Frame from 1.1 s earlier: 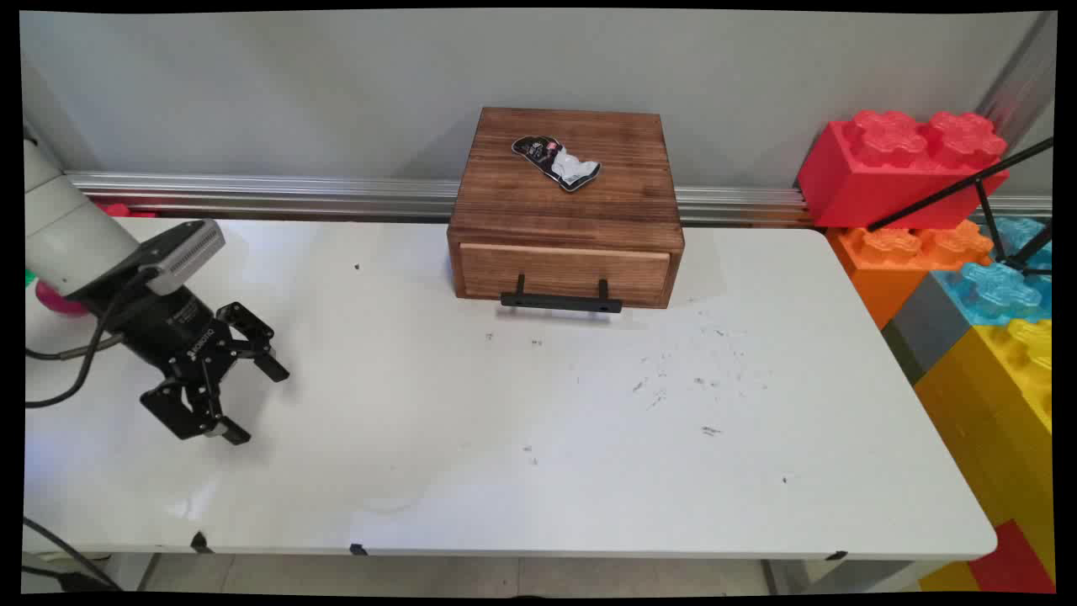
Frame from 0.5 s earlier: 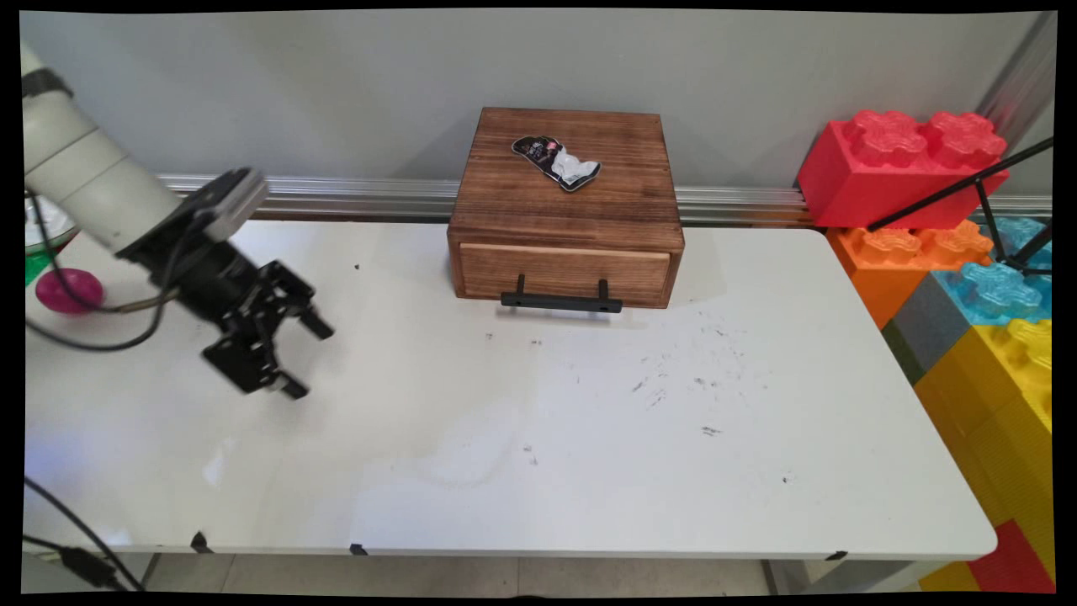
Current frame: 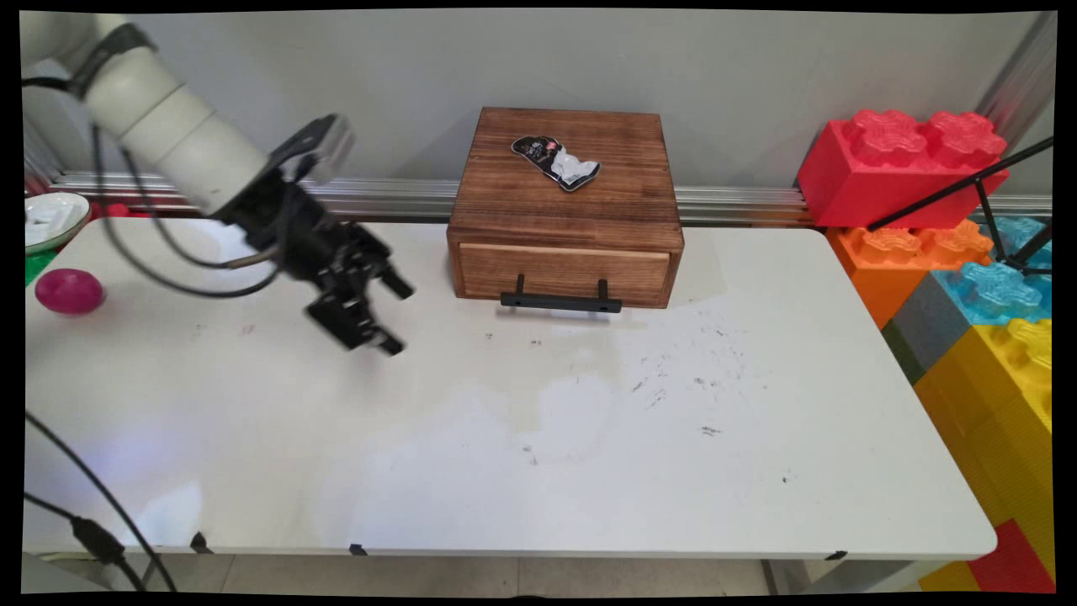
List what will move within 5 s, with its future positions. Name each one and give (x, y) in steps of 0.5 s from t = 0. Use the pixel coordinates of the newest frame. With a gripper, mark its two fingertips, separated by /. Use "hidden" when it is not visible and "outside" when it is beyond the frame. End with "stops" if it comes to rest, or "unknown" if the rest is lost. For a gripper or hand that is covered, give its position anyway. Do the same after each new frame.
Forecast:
black robot gripper: (409, 293)/(399, 350) (498, 258)/(504, 311) (538, 255)/(549, 307) (553, 262)/(564, 314) (559, 269)/(569, 321) (563, 276)/(571, 328) (564, 282)/(570, 335) (563, 287)/(567, 341) (562, 291)/(565, 346) (560, 297)/(562, 353) (557, 310)/(560, 367)

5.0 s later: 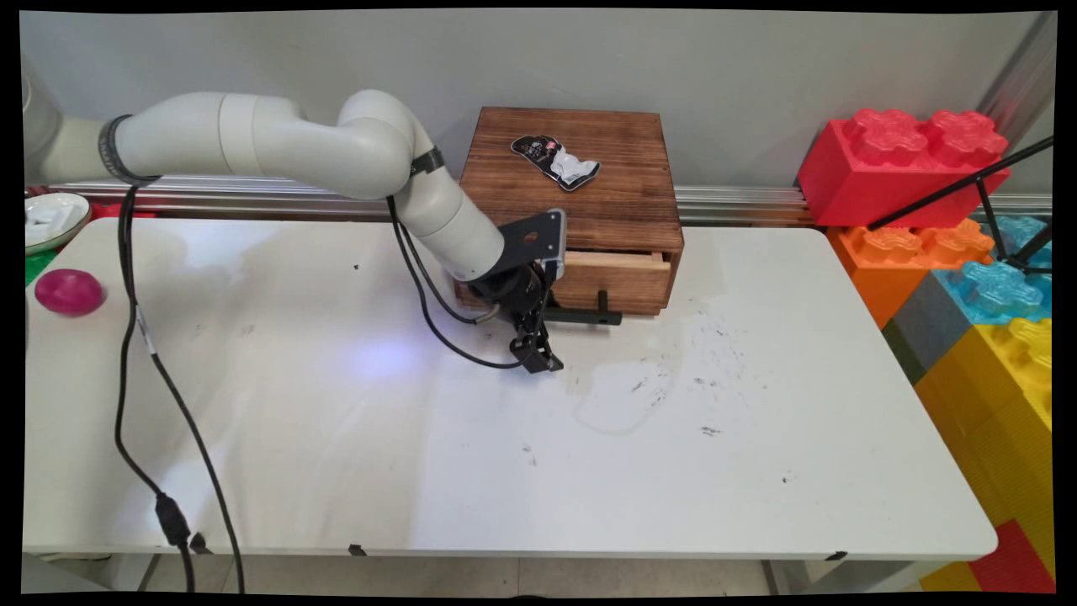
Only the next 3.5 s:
wooden drawer with black handle: (565, 236) (565, 250) (566, 266) (567, 284) (566, 300) (565, 315) (565, 328) (565, 337)
black robot gripper: (557, 310)/(560, 367) (551, 326)/(553, 387) (549, 347)/(550, 411) (550, 369)/(550, 436) (549, 390)/(547, 459) (547, 410)/(542, 482) (542, 428)/(534, 503) (538, 439)/(530, 517)

